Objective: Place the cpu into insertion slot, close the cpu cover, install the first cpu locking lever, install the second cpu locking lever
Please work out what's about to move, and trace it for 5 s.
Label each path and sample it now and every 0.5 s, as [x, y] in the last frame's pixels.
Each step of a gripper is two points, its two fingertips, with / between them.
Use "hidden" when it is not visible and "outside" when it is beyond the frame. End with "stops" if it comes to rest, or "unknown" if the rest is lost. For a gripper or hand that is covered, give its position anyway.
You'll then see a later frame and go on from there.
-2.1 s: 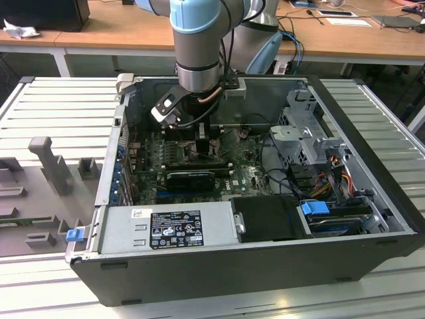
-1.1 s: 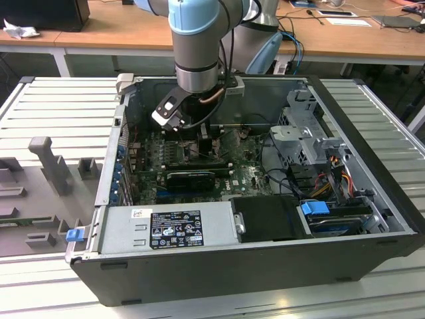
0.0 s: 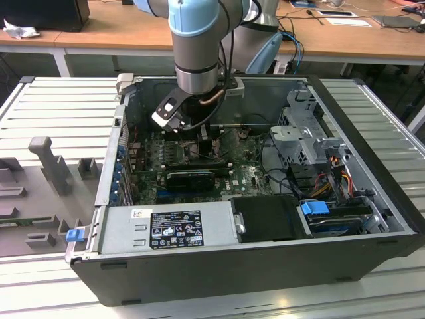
gripper: [203, 159]/[201, 146] [204, 159]/[200, 144] [204, 158]/[200, 143] [203, 154]/[201, 143] [202, 148]/[202, 148] [203, 146]/[203, 146] [203, 146]/[203, 145] stops

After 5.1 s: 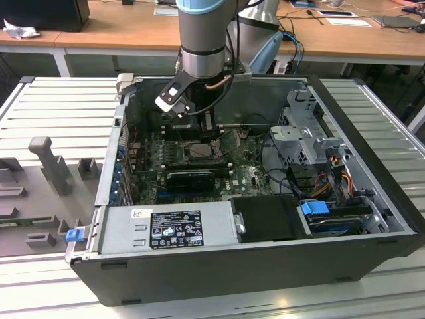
gripper: [205, 143]/[205, 142] [206, 139]/[206, 139] [206, 136]/[206, 136] [206, 135]/[206, 135] [209, 135]/[209, 134] [210, 132]/[210, 132] [218, 131]/[218, 131] [221, 131]/[221, 131] [224, 131]/[224, 131] [227, 131]/[227, 131] [228, 131]/[228, 130]

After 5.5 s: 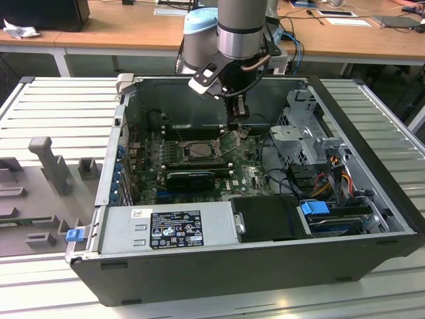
gripper: [232, 131]/[232, 130] [235, 131]/[235, 130] [237, 131]/[237, 130] [239, 131]/[239, 130] [241, 131]/[241, 131] [243, 132]/[243, 132] [246, 134]/[246, 134] [248, 138]/[248, 138] [245, 138]/[245, 138] stops

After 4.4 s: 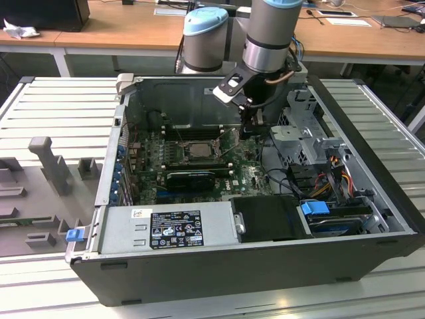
metal CPU cover: [228, 142] [228, 142] [227, 141] [226, 141] [226, 140] [225, 140] [224, 140] stops
gripper: [244, 139]/[244, 138] [242, 139]/[242, 138] [242, 139]/[242, 138] [241, 139]/[241, 138] [240, 139]/[240, 138] [238, 139]/[238, 138] [237, 139]/[237, 138] [236, 139]/[236, 138] stops

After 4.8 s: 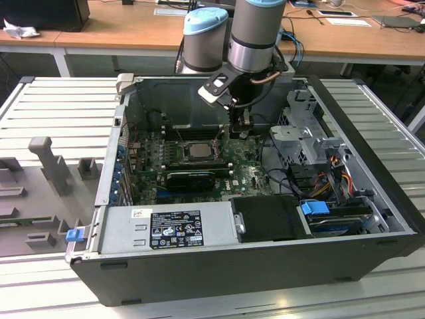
metal CPU cover: [220, 139] [220, 139] [220, 138] [219, 138] [219, 138] [218, 138] [218, 138] [218, 138] [217, 138] [217, 138] [207, 145]
gripper: [233, 139]/[233, 139] [233, 139]/[233, 139] [232, 139]/[232, 139] [232, 139]/[232, 139] [231, 139]/[231, 139] [231, 139]/[231, 139] [230, 139]/[230, 139] [230, 139]/[230, 139] [229, 139]/[229, 139] [228, 139]/[227, 139] [223, 139]/[223, 139]

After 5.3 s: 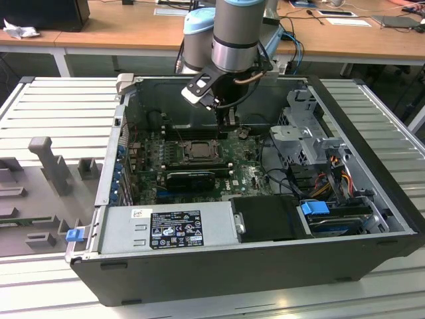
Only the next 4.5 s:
gripper: [222, 139]/[222, 139] [219, 141]/[219, 141] [212, 144]/[212, 143] [204, 144]/[204, 144] [200, 144]/[200, 144] [197, 144]/[197, 144] [197, 143]/[197, 143] [197, 142]/[197, 142] stops

